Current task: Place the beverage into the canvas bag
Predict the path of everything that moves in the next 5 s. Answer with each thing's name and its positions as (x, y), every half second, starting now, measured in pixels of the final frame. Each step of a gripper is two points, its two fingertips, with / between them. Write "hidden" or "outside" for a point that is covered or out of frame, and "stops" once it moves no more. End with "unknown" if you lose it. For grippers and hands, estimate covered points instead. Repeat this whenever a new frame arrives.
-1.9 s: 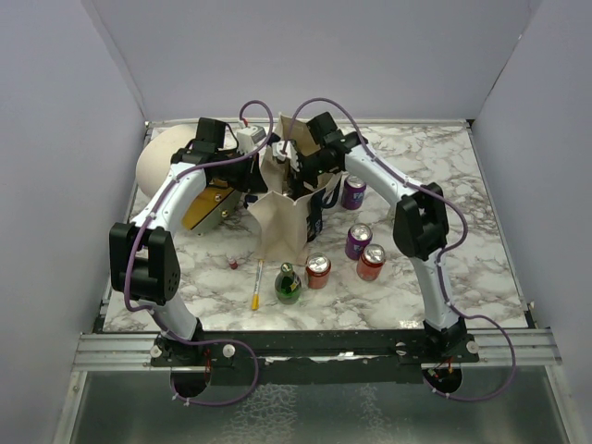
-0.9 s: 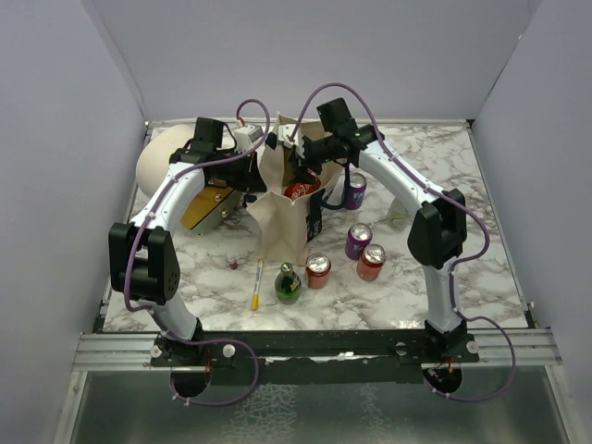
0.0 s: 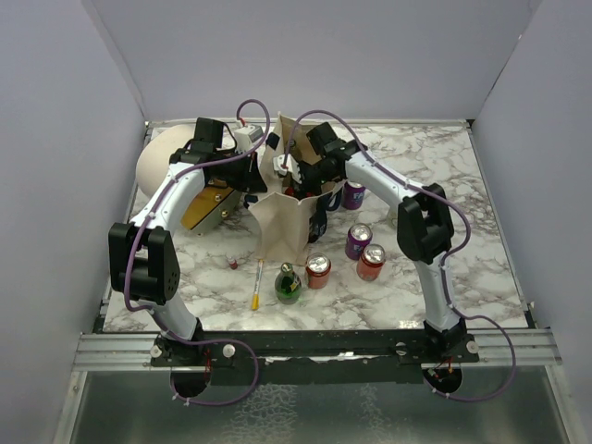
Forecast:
robot's left gripper: (265, 188)/(266, 188) (262, 188)/(262, 188) (261, 188)/(261, 188) (260, 189)/(260, 189) (259, 189)/(260, 190) (259, 189)/(260, 189) (259, 189)/(260, 189) (259, 180)/(262, 181) (250, 142)/(263, 147) (276, 140)/(285, 145) (297, 175)/(300, 177)
robot's right gripper: (294, 215)/(290, 187) (296, 217)/(287, 189) (296, 219)/(284, 192) (296, 221)/(284, 200) (293, 221)/(283, 203) (278, 205)/(278, 204) (279, 178)/(279, 176) (280, 155)/(280, 145) (293, 201)/(288, 174) (293, 221)/(292, 217) (292, 232)/(292, 230)

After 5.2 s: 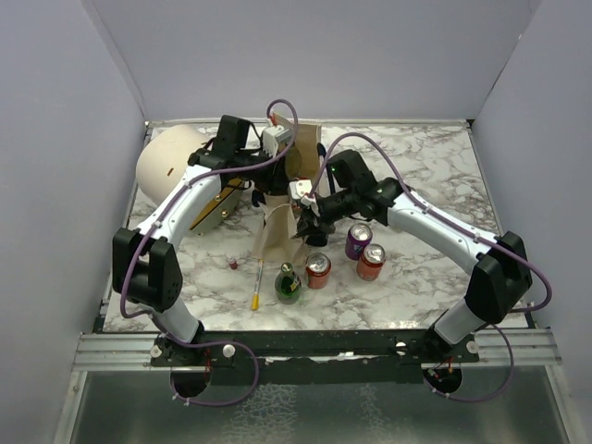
red cola can: (299, 197) (299, 196) (298, 196) (298, 197) (299, 198) (301, 194) (303, 189) (306, 185) (306, 185) hidden hidden
robot's left gripper: (293, 190)/(295, 192) (282, 214)/(283, 216) (287, 194)/(289, 197) (301, 168)/(306, 172) (296, 181)/(308, 185) (290, 196)/(308, 200) (289, 200)/(311, 205) (291, 203)/(314, 208) (294, 202)/(313, 208) (291, 193)/(309, 202) (289, 179)/(306, 190)
robot's right gripper: (294, 236)/(294, 234) (302, 247)/(302, 245) (303, 244)/(302, 241) (301, 239)/(300, 230) (303, 233)/(302, 223) (308, 226)/(308, 214) (313, 226)/(314, 214) (316, 225)/(317, 213) (317, 225)/(318, 213) (318, 217)/(319, 206) (318, 210)/(320, 199)

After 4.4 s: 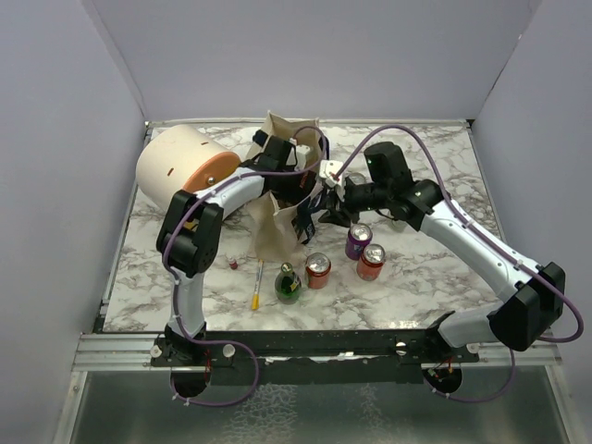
red cola can: hidden hidden (299, 168) (293, 156) (289, 155) (294, 168) (295, 177) (294, 181) (295, 187) stops
robot's left gripper: (292, 196)/(310, 204) (289, 182)/(306, 193) (280, 162)/(297, 173) (275, 150)/(292, 162) (267, 146)/(286, 157) (277, 161)/(295, 172) (278, 169)/(295, 180) (279, 169)/(296, 181) (282, 175)/(299, 187) (284, 175)/(300, 186) (285, 172)/(301, 183)
robot's right gripper: (318, 219)/(319, 208) (317, 212)/(319, 200) (316, 195)/(319, 184) (309, 182)/(313, 171) (313, 169)/(325, 152) (311, 147)/(329, 135) (322, 146)/(336, 140) (327, 150)/(336, 146) stops

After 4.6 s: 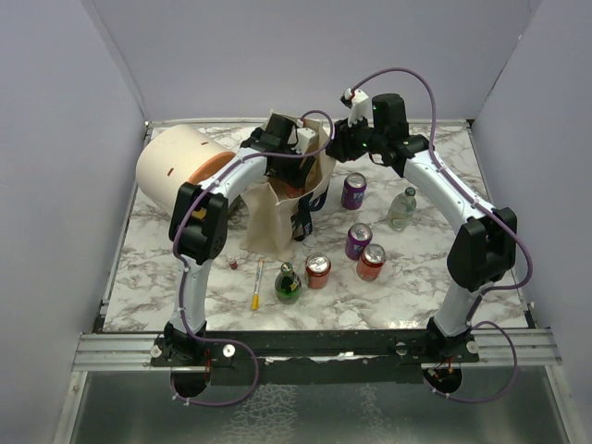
robot's left gripper: (284, 173)/(301, 184) (285, 172)/(301, 182) (285, 166)/(306, 177) (284, 166)/(306, 177) (280, 157)/(303, 169) (279, 160)/(300, 170) (284, 162)/(301, 171) (289, 161)/(303, 171) stops

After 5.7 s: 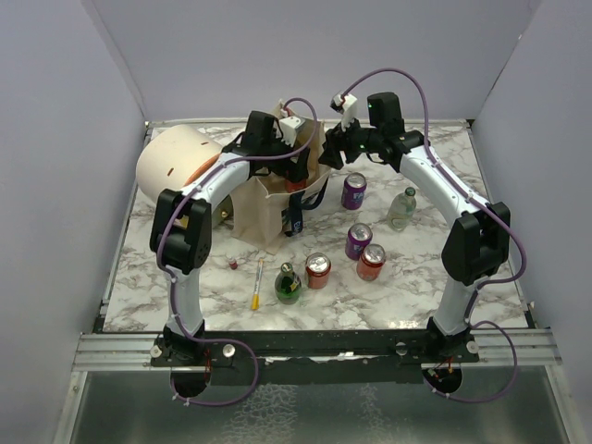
robot's left gripper: (284, 161)/(306, 175) (280, 146)/(303, 161) (272, 119)/(297, 136) (257, 113)/(285, 129) (243, 117)/(274, 135) (241, 116)/(271, 133) (224, 113)/(257, 126) (224, 111)/(257, 123) (223, 111)/(256, 124) (227, 126)/(257, 137) (234, 126)/(262, 134)
robot's right gripper: (318, 161)/(330, 149) (319, 157)/(332, 143) (334, 154)/(351, 138) (354, 175)/(375, 160) (349, 186)/(370, 170) (347, 194)/(367, 178) (346, 197)/(364, 181) (345, 196)/(363, 180) (346, 192)/(361, 179) (347, 192)/(360, 180) (349, 183)/(363, 170)

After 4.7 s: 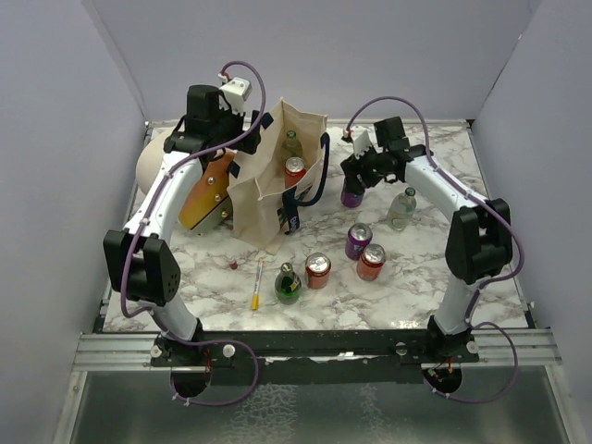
canvas bag: (279, 179) (279, 179) (279, 179) (279, 179) (279, 179) (280, 179) (290, 181) (300, 184) stops
red cola can: (295, 173) (295, 173) (295, 173) (295, 173) hidden (294, 178) (300, 180) (306, 182) stops
purple soda can: (353, 190) (355, 178) (357, 171) (363, 171) (372, 175) (376, 176) (380, 173) (383, 171) (371, 154) (347, 126) (299, 152)
yellow-green glass bottle: (291, 149) (291, 149) (291, 149) hidden hidden hidden hidden hidden hidden (295, 164) (295, 164)
robot's left gripper: (229, 128)/(258, 138) (237, 133)/(264, 139) (243, 126)/(268, 135) (292, 152)/(312, 172) (302, 176)/(317, 188) (314, 181)/(316, 182) (334, 179)/(334, 179) (351, 182)/(352, 183) (347, 169)/(362, 183) (279, 122)/(302, 140) (247, 142)/(269, 151)
robot's right gripper: (347, 189)/(361, 176) (351, 179)/(365, 165) (352, 171)/(366, 156) (361, 167)/(377, 152) (370, 177)/(387, 162) (373, 176)/(390, 161) (376, 175)/(394, 160) (383, 173)/(402, 158) (375, 153)/(393, 137) (347, 127)/(363, 110) (300, 154)/(309, 134)

